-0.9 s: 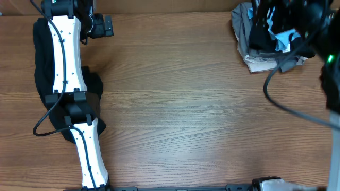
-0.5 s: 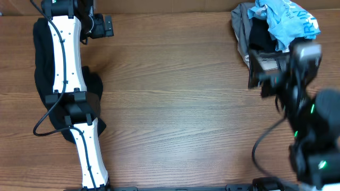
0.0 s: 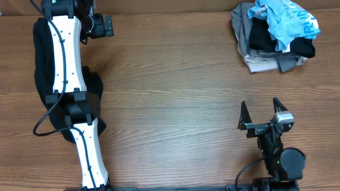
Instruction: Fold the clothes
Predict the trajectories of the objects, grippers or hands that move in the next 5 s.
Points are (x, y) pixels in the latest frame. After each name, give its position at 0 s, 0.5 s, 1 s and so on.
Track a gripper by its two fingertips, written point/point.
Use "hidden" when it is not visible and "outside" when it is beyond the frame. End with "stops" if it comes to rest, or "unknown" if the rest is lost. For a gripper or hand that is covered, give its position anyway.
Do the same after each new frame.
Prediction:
robot's left gripper: (87, 37)/(112, 32) (87, 37)/(112, 32) (87, 37)/(112, 32) (91, 29)/(119, 25) (62, 19)/(102, 20) (80, 94)/(112, 94) (88, 109)/(117, 110) (89, 112)/(118, 112) stops
robot's right gripper: (243, 102)/(273, 98) (239, 109)/(267, 105) stops

